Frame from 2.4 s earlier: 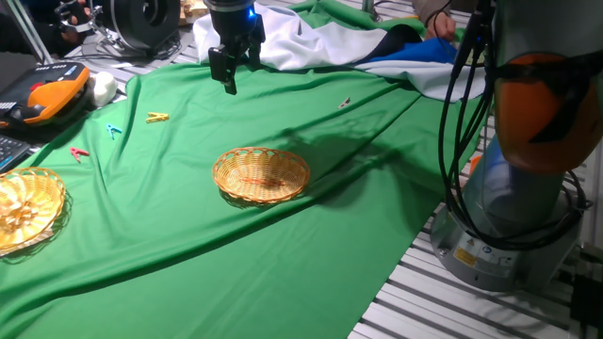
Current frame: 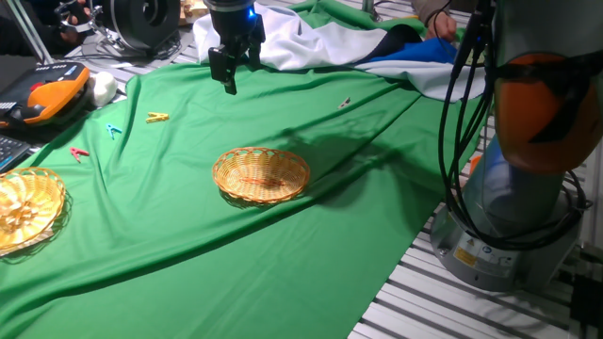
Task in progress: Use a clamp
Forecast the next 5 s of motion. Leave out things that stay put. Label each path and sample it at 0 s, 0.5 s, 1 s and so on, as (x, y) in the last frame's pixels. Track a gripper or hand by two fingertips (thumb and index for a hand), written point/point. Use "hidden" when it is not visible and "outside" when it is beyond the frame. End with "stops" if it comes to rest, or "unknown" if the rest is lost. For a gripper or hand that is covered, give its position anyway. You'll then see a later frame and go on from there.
person's hand: (437, 39)/(449, 40) (435, 39)/(447, 40) (432, 35)/(443, 38) (431, 34)/(441, 37) (431, 34)/(441, 37) (433, 36)/(443, 39) (434, 37)/(445, 40) (434, 38)/(445, 40) (434, 38)/(445, 40) (434, 38)/(445, 40) (410, 57)/(415, 58)
gripper: (233, 91)/(256, 67) (239, 92)/(253, 71) (245, 88)/(251, 79) (248, 83)/(248, 83) (248, 83)/(248, 83) (248, 83)/(248, 83) (247, 83)/(247, 83) (248, 83)/(248, 83) (253, 83)/(261, 74) (269, 75)/(276, 66) (284, 63)/(285, 61)

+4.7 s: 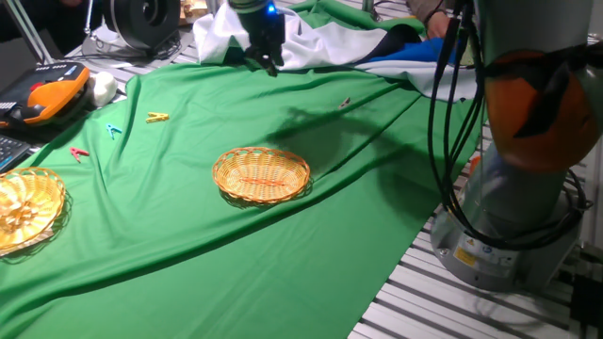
grey clothespin: (345, 103) (346, 103) (347, 104) hidden (288, 98) (283, 103) (261, 117) stops
person's hand: (434, 38)/(445, 40) (394, 70)/(395, 71) (353, 102)/(345, 102) (347, 83)/(338, 80) (339, 93)/(328, 87) (341, 98)/(330, 95) (317, 95)/(305, 94) (392, 71)/(387, 68) (444, 41)/(453, 45) (448, 41)/(457, 46) (450, 41)/(459, 46)
gripper: (277, 72)/(282, 64) (289, 57)/(289, 57) (291, 55)/(291, 55) (291, 56)/(292, 54) (294, 61)/(299, 54) (285, 70)/(289, 62) (284, 70)/(288, 64) (282, 70)/(288, 66) (277, 75)/(279, 74) stops

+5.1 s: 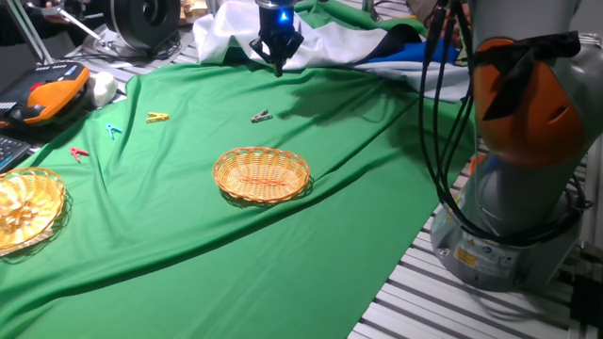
person's hand: (450, 41)/(459, 46) (449, 40)/(458, 46) (443, 35)/(453, 40) (440, 34)/(450, 39) (437, 32)/(449, 37) (436, 32)/(449, 37) (436, 32)/(449, 37) (436, 30)/(449, 35) (436, 24)/(447, 29) (409, 36)/(408, 35) (306, 93)/(295, 88)
gripper: (278, 75)/(278, 75) (260, 75)/(271, 74) (258, 74)/(262, 73) (258, 77)/(264, 76) (256, 78)/(267, 75) (257, 79)/(267, 75) (259, 83)/(269, 78) (257, 91)/(273, 79) (256, 98)/(273, 81) (257, 102)/(273, 81) (260, 102)/(270, 81)

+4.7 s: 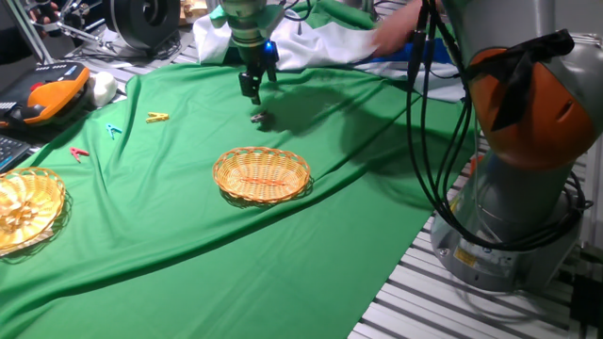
person's hand: (383, 53)/(371, 47) (286, 106)/(275, 101) (315, 104)/(303, 100) outside outside outside outside outside outside outside outside
gripper: (258, 102)/(273, 80) (261, 101)/(270, 82) (264, 101)/(268, 83) (266, 100)/(272, 86) (266, 101)/(275, 89) (266, 100)/(277, 89) (269, 97)/(273, 94) (271, 96)/(271, 96) (266, 99)/(266, 99) (244, 116)/(260, 113) (241, 119)/(268, 118)

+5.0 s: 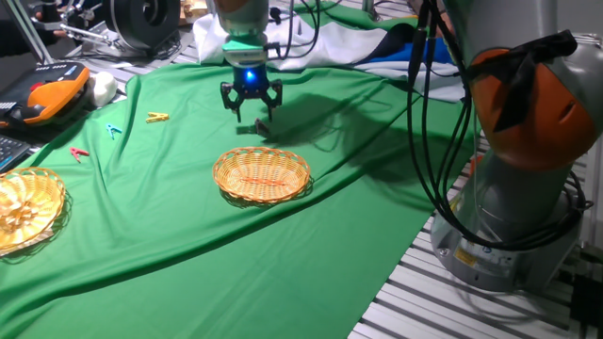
grey clothespin: (261, 125) (261, 125) (261, 125) (261, 125) (260, 123) (258, 120) (256, 115) (258, 105) (260, 102) (262, 98) (263, 95)
gripper: (241, 120)/(268, 119) (244, 123)/(270, 123) (249, 127)/(268, 126) (250, 129)/(269, 127) (255, 131)/(267, 128) (257, 130)/(264, 129) (255, 120)/(261, 118) (257, 111)/(264, 108) (259, 107)/(265, 104) (262, 104)/(267, 101) (267, 99)/(273, 96)

